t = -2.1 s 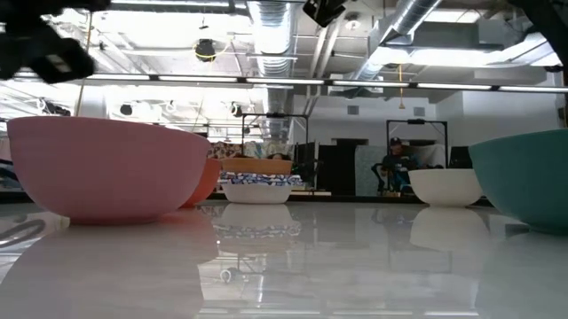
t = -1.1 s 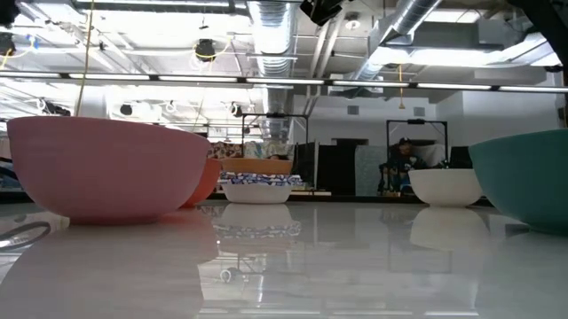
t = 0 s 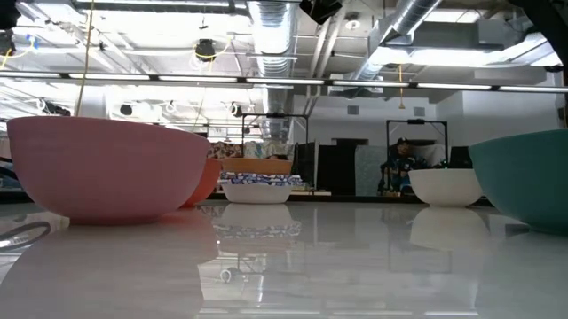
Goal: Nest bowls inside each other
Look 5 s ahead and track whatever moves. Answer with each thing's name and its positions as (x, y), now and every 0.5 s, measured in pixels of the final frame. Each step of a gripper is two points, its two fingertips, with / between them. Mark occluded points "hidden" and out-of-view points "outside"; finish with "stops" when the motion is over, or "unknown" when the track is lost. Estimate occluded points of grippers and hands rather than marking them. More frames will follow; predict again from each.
blue bowl: hidden hidden hidden hidden hidden hidden hidden (11, 69) (69, 72) (124, 58) (159, 55)
pink bowl: (108, 169) (108, 169) (108, 169) (108, 169) (108, 169) (108, 169) (108, 169) (132, 171) stops
robot's left gripper: outside outside outside outside outside outside outside (4, 100)/(4, 100) (73, 101)/(73, 101) (127, 91)/(127, 91) (152, 87)/(152, 87)
robot's right gripper: (326, 5)/(315, 19) (326, 5)/(315, 19) (327, 4)/(315, 18) (327, 2)/(315, 16) (327, 2)/(315, 16) (327, 2)/(315, 16) (327, 4)/(315, 18) (328, 5)/(316, 18) (329, 26)/(317, 39) (326, 16)/(310, 28) (313, 13)/(295, 20)

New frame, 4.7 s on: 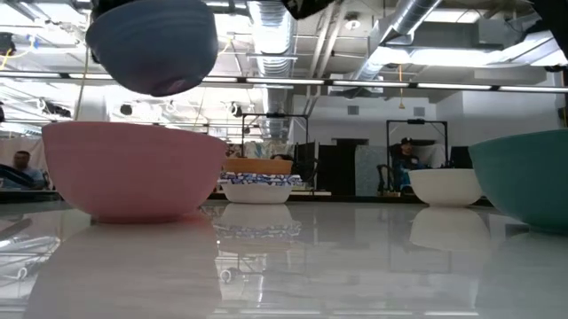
blue bowl: (153, 47) (164, 62) (175, 77) (178, 83) (173, 85) (167, 87) (169, 88) (180, 84) (182, 80) (189, 75) (197, 70)
robot's left gripper: (151, 74)/(151, 74) (160, 98)/(160, 98) (178, 106)/(178, 106) (179, 105)/(179, 105) (179, 107)/(179, 107) (174, 108)/(174, 108) (172, 108)/(172, 108) (188, 105)/(188, 105) (190, 103)/(190, 103) (196, 102)/(196, 102) (203, 103)/(201, 98)
robot's right gripper: (322, 6)/(303, 17) (309, 4)/(289, 9) outside outside (240, 35)/(219, 32) (232, 58)/(213, 52) (232, 57)/(213, 50) (234, 62)/(217, 55) (246, 71)/(232, 67) (244, 72)/(244, 72) (246, 73)/(245, 73)

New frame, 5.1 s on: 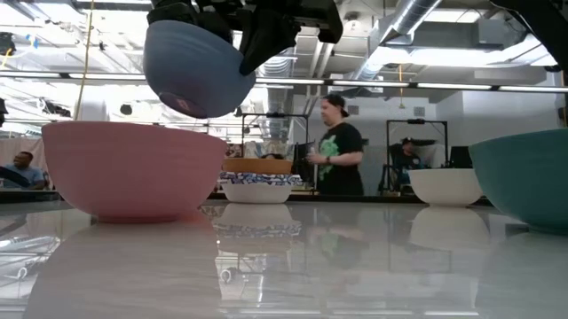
blue bowl: (198, 70) (205, 74) (231, 97) (260, 115) (266, 120) (261, 130) (259, 138) (259, 142) (261, 151) (263, 159) (263, 161)
robot's left gripper: (203, 102)/(200, 96) (197, 80)/(194, 74) (174, 50)/(174, 43) (160, 60)/(161, 54) (169, 84)/(170, 79) (171, 109)/(173, 104) (170, 111)/(173, 107) (170, 111)/(173, 107) (168, 130)/(171, 126) stops
robot's right gripper: (246, 73)/(246, 73) (247, 75)/(247, 75) (264, 94)/(263, 94) (284, 114)/(283, 113) (284, 118)/(284, 118) (276, 128)/(275, 128) (276, 136)/(276, 136) (272, 137)/(271, 137) (277, 155)/(276, 155) stops

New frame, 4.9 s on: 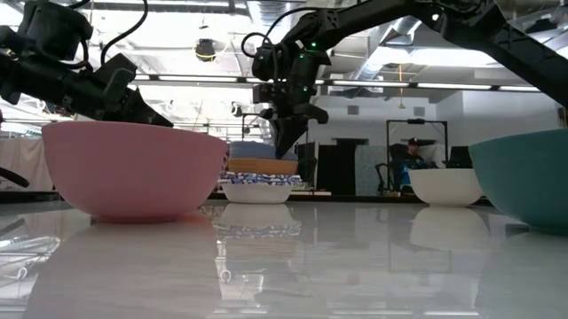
robot's right gripper: (279, 158)/(277, 158) (276, 157)/(274, 157) (278, 158)/(276, 157) (279, 158)/(274, 156) (282, 159)/(275, 156) (270, 140)/(266, 137) (260, 136)/(259, 136) (260, 143)/(260, 143) (262, 152)/(262, 152) (264, 149)/(264, 149) (287, 117)/(287, 117)

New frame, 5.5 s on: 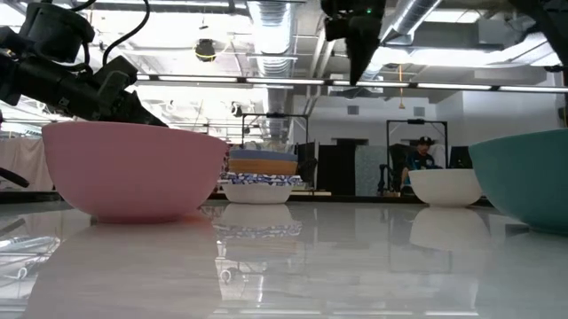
cream white bowl: (447, 187) (447, 187) (447, 187) (447, 187) (447, 187) (444, 186) (433, 179) (407, 179) (391, 180) (389, 182) (389, 185)
robot's right gripper: (353, 85)/(353, 85) (410, 100)/(410, 100) (443, 136)/(443, 136) (438, 155)/(440, 152) (437, 180)/(439, 176) (438, 208)/(439, 203) (433, 196)/(433, 195) (412, 197)/(412, 196) (398, 198)/(396, 197) (396, 198)/(394, 197) (397, 200)/(391, 195)

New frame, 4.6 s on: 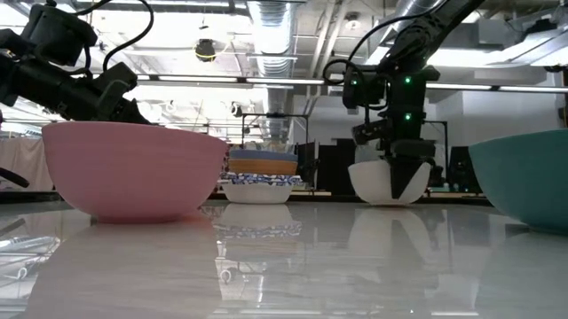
cream white bowl: (389, 183) (390, 185) (390, 185) (390, 185) (383, 186) (375, 178) (335, 132) (309, 114) (286, 103) (271, 110) (266, 129)
robot's right gripper: (397, 199)/(394, 196) (397, 200)/(391, 195) (391, 181)/(386, 179) (389, 178)/(386, 176) (390, 177)/(390, 177) (386, 172)/(386, 172) (342, 127)/(342, 127) (311, 107)/(310, 107) (293, 93)/(293, 93) (272, 115)/(272, 115) (273, 133)/(273, 133)

